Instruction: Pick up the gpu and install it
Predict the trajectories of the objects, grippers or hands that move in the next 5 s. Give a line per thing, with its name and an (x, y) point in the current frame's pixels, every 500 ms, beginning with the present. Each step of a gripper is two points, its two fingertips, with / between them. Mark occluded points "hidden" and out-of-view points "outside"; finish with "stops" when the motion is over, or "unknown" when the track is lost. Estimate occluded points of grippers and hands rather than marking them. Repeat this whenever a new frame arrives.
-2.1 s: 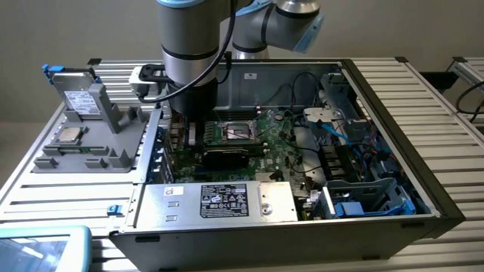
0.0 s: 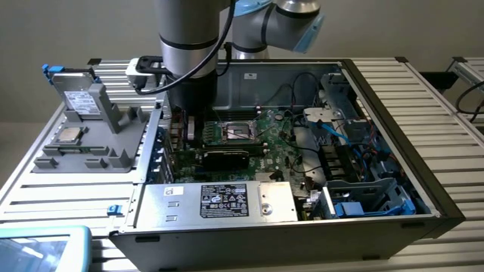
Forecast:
gripper: (197, 144)/(197, 145) (205, 144)/(205, 145) (216, 144)/(216, 145) (228, 144)/(228, 145) (236, 144)/(236, 145) (238, 145)/(238, 145) (238, 147)/(238, 148) (238, 150)/(238, 150) (238, 151)/(238, 152) (238, 151)/(238, 152) (239, 146)/(239, 147)

